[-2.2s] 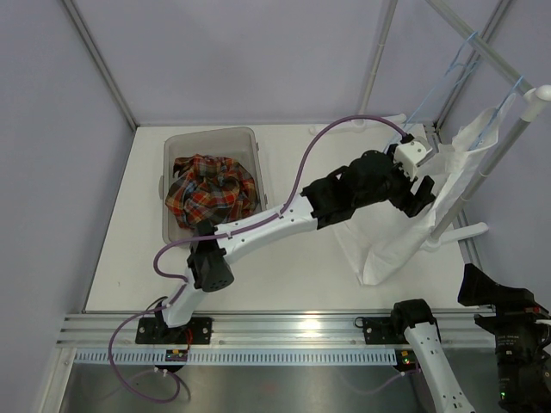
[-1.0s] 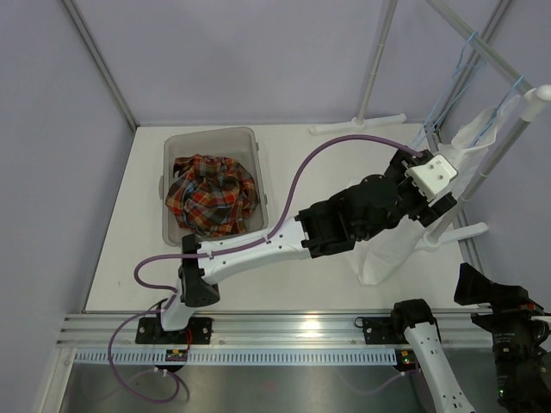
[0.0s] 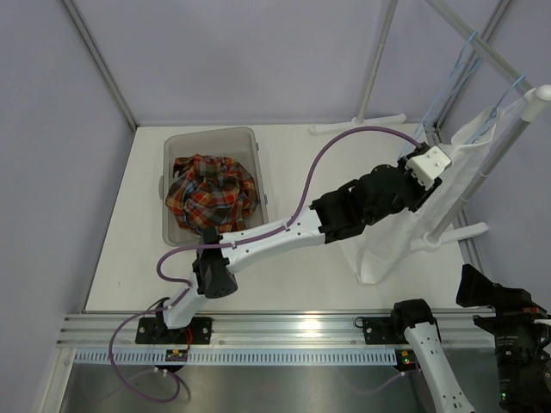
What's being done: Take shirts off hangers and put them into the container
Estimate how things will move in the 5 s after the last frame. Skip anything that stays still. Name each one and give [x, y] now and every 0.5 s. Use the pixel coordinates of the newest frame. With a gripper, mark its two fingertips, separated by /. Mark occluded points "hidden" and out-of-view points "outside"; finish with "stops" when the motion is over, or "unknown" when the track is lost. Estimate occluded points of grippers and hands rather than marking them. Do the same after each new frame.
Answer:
white shirt: [422, 198] [426, 195] [430, 191] [425, 179] [403, 185] [354, 221] [334, 244] [341, 248] stops
blue wire hanger: [474, 142] [478, 141] [482, 140] [465, 121] [426, 128] [367, 176] [356, 212] [362, 221] [363, 219] [365, 221] [368, 221]
robot's left gripper: [426, 172]/[435, 181] [430, 168]/[431, 168] [436, 171]/[436, 171] [424, 147]/[424, 147] [376, 159]/[376, 159] [312, 217]/[312, 218] [305, 250]/[305, 251] [318, 248]/[318, 248] [319, 248]/[320, 248] [319, 242]/[325, 249] [303, 247]/[313, 257]
robot's right gripper: [470, 265]/[498, 283] [469, 266]/[498, 284] [468, 266]/[498, 284] [473, 268]/[503, 285] [443, 254]/[476, 260] [394, 210]/[425, 203] [372, 192]/[391, 184] [366, 201]/[383, 195] [363, 196]/[378, 192] [371, 193]/[371, 193] [386, 191]/[386, 191]

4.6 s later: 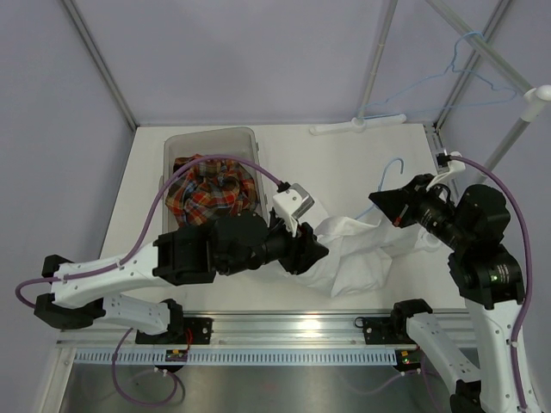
white shirt: [346, 250] [341, 249] [336, 248] [331, 248] [326, 249] [325, 262] stops
blue wire hanger: [366, 222] [369, 220] [372, 218] [374, 216] [369, 212] [363, 219] [359, 225] [358, 226] [357, 226] [357, 214] [401, 170]
robot's left gripper: [317, 239]/[328, 250] [301, 249]/[308, 257] [269, 240]/[269, 240] [251, 238]/[251, 238] [245, 239]/[245, 239] [278, 232]/[292, 248] [285, 222]/[298, 241] [307, 236]/[309, 238] [308, 235]/[308, 235] [294, 230]/[294, 231] [348, 193]/[348, 193]
robot's right gripper: [374, 194]/[374, 194] [389, 191]/[389, 191] [401, 196]/[401, 196] [405, 200]/[405, 200] [405, 200]/[405, 200] [388, 191]/[388, 191] [382, 195]/[382, 195] [379, 195]/[379, 195] [375, 198]/[388, 197] [411, 212]/[433, 206] [426, 261]/[426, 261]

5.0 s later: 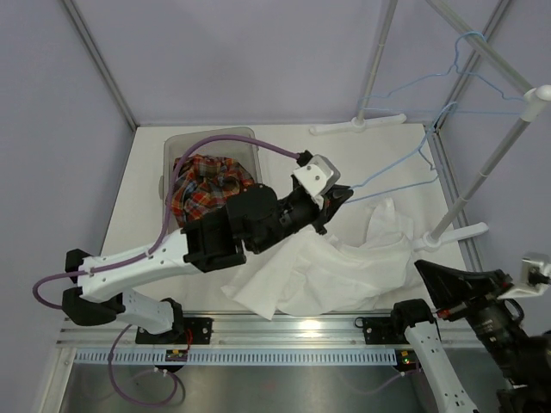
white shirt: [325, 265] [325, 265] [325, 265] [325, 265] [325, 265] [325, 265] [325, 265] [325, 265] [325, 265] [325, 263] [317, 232]
blue wire hanger: [405, 167] [428, 126] [450, 111] [452, 118] [457, 117] [457, 117] [457, 125] [462, 130] [461, 122] [461, 115] [464, 114]
robot's left gripper: [351, 189]/[351, 190] [380, 139]/[381, 139] [390, 122]/[390, 122] [394, 135]/[394, 135] [354, 155]/[371, 170] [345, 190]/[357, 213] [367, 220]/[375, 238] [370, 224]/[377, 241] [375, 237]/[379, 250] [373, 250]/[373, 250] [308, 154]/[308, 154]
robot's right gripper: [420, 260]/[420, 260] [400, 272]/[400, 272] [397, 268]/[397, 268] [397, 268]/[397, 268] [384, 261]/[397, 261] [404, 261]/[420, 259] [414, 272]/[430, 269] [410, 271]/[426, 268] stops

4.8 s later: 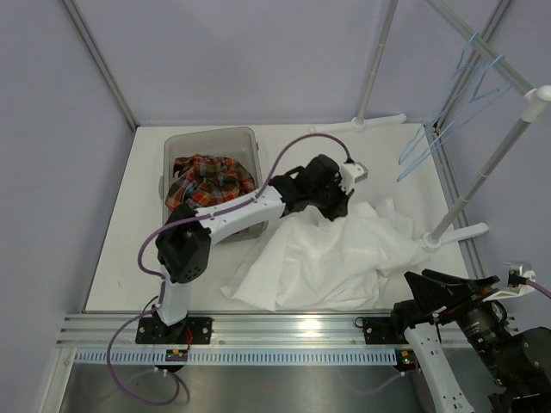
white shirt: [325, 258] [300, 180] [218, 113] [200, 114] [183, 116] [189, 127] [203, 141] [216, 156] [214, 165] [209, 171] [209, 179]
robot's left gripper: [345, 213]/[345, 213] [268, 89]/[268, 89] outside outside outside outside outside [184, 93]/[185, 93] [144, 129]/[144, 129] [113, 150]/[113, 150] [186, 153]/[186, 153]
robot's right gripper: [408, 271]/[425, 269] [405, 271]/[421, 269] [385, 259]/[401, 257] [370, 248]/[384, 248] [366, 249]/[380, 249] [366, 249]/[380, 250] [366, 251]/[380, 251] [366, 252]/[379, 251] [366, 254]/[379, 253] stops

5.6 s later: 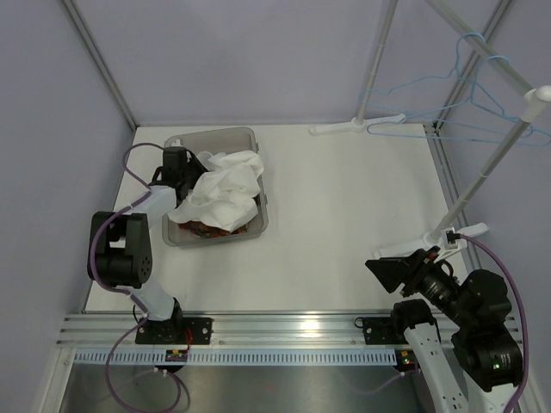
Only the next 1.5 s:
robot's left gripper: [216, 178]/[216, 178] [208, 184]/[213, 179] [174, 146]/[193, 132] [186, 182]/[210, 175]
robot's right gripper: [368, 260]/[380, 258] [368, 261]/[380, 259] [360, 255]/[380, 255] [342, 237]/[360, 244]

